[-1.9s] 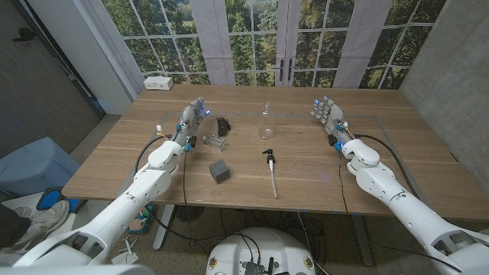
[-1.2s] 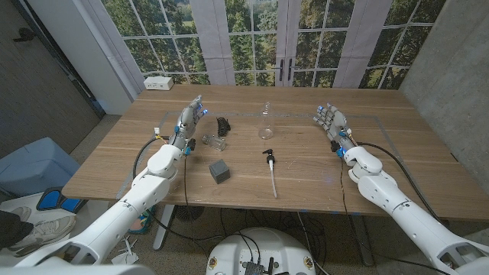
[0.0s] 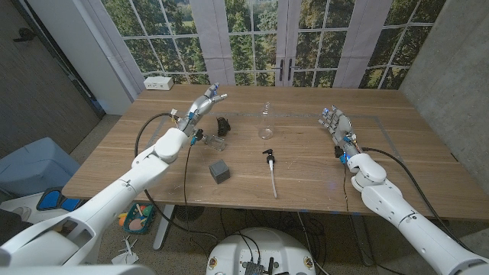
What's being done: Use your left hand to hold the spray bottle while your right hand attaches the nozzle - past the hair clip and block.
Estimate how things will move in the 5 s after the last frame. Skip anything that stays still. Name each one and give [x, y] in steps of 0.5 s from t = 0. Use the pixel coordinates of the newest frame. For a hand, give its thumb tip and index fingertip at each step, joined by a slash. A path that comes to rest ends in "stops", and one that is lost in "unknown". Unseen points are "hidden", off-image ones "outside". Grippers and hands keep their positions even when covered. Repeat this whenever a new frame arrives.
left robot hand: [226, 95]/[218, 84] [235, 99]/[228, 85] [243, 102]/[238, 86] [252, 105]/[248, 87] [258, 108]/[255, 91] [264, 112]/[262, 95] [267, 115]/[267, 99] [271, 119]/[272, 103] [272, 122]/[274, 110] [271, 121]/[272, 109] [270, 120]/[270, 108]
right robot hand: [319, 121]/[325, 109] [320, 121]/[326, 110] [320, 122]/[326, 110] [321, 122]/[326, 111] [320, 123]/[325, 111] [319, 123]/[323, 112] [319, 123]/[322, 111] [319, 123]/[323, 111] [319, 123]/[322, 111] [315, 122]/[319, 114] [312, 121]/[315, 116]

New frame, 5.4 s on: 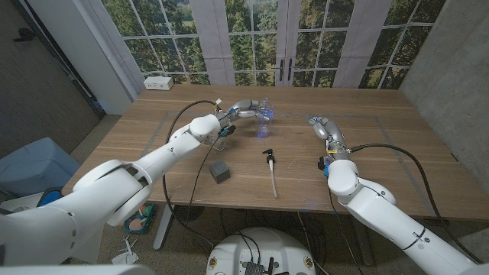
black pump nozzle with white tube: [272, 169] [272, 169] [272, 169] [272, 169] [272, 169] [272, 169] [272, 169] [272, 169] [272, 169] [277, 166] [278, 161]
right robot hand: [309, 121]/[313, 118] [300, 123]/[308, 119] [290, 128]/[301, 123] [283, 135]/[296, 127] [279, 141]/[291, 132] [276, 147]/[287, 138] [273, 153]/[284, 142] [270, 158]/[281, 147] [270, 161]/[277, 150] [272, 164]/[273, 154] [273, 163]/[273, 153]

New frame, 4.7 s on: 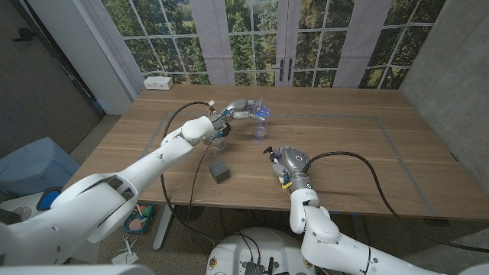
black pump nozzle with white tube: [280, 164] [277, 159] [274, 153] [273, 151] [275, 151] [278, 152] [283, 152] [290, 154] [296, 160] [298, 155] [301, 147]
right robot hand: [274, 164]/[272, 155] [273, 163]/[274, 151] [272, 162]/[275, 147] [271, 160]/[273, 144] [268, 160]/[268, 149] [267, 160]/[267, 152] [271, 159]/[272, 151] [277, 159]/[277, 151] [279, 157]/[279, 150] [280, 152]/[280, 145] [285, 142]/[285, 136]

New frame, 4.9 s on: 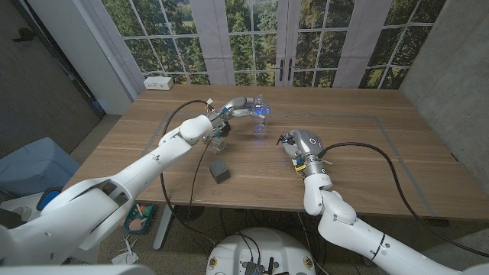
clear plastic bottle: [261, 117] [261, 117] [261, 117] [261, 117] [262, 117] [262, 117] [263, 118] [266, 120] [268, 124] [271, 127] [273, 129]
black pump nozzle with white tube: [300, 148] [305, 141] [309, 133] [311, 125] [311, 117] [309, 109] [308, 101] [307, 94] [307, 89] [304, 84] [298, 79]
left robot hand: [264, 118]/[264, 105] [265, 118]/[264, 105] [265, 118]/[264, 105] [265, 118]/[264, 105] [265, 118]/[265, 105] [266, 119]/[266, 105] [268, 120]/[267, 105] [270, 122]/[270, 107] [272, 126]/[273, 111] [275, 129]/[276, 114] [277, 131]/[278, 116]
right robot hand: [283, 144]/[283, 137] [290, 134]/[291, 128] [296, 125]/[298, 119] [301, 115]/[304, 110] [305, 106]/[308, 101] [306, 97]/[310, 92] [307, 87]/[311, 84] [308, 78]/[313, 75] [309, 70]/[314, 67] [306, 63]/[312, 61] [300, 58]/[306, 56]

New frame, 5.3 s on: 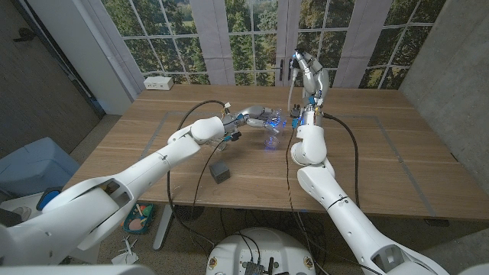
black pump nozzle with white tube: [294, 77] [288, 74] [284, 73] [283, 75] [284, 77] [285, 79] [286, 75] [287, 71] [289, 73] [289, 75] [288, 78]
left robot hand: [278, 132]/[280, 117] [279, 133]/[281, 117] [279, 132]/[281, 117] [279, 130]/[281, 115] [279, 127]/[280, 112] [278, 124]/[279, 110] [278, 126]/[280, 112] [279, 128]/[281, 114] [279, 128]/[281, 113] [278, 125]/[280, 111] [277, 122]/[279, 108]
right robot hand: [296, 55]/[302, 53] [289, 53]/[295, 51] [286, 53]/[291, 50] [285, 54]/[291, 52] [286, 57]/[291, 55] [288, 59]/[293, 57] [289, 53]/[294, 51] [291, 49]/[296, 47] [292, 51]/[297, 48] [292, 54]/[297, 52] [290, 58]/[295, 56]

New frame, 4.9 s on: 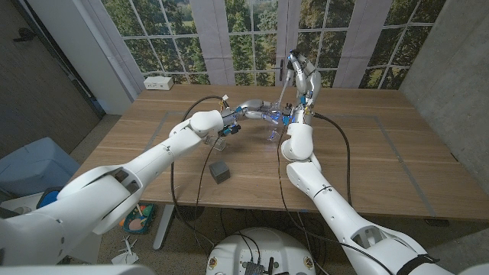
black pump nozzle with white tube: [288, 77] [286, 82] [284, 88] [283, 94] [283, 99] [283, 102] stops
right robot hand: [290, 57]/[296, 55] [287, 62]/[293, 60] [285, 68]/[290, 66] [284, 75]/[290, 72] [285, 81]/[290, 78] [286, 87]/[291, 82] [287, 91]/[291, 86] [286, 93]/[290, 89] [287, 93]/[292, 86] [292, 93]/[296, 86] [301, 94]/[303, 88]

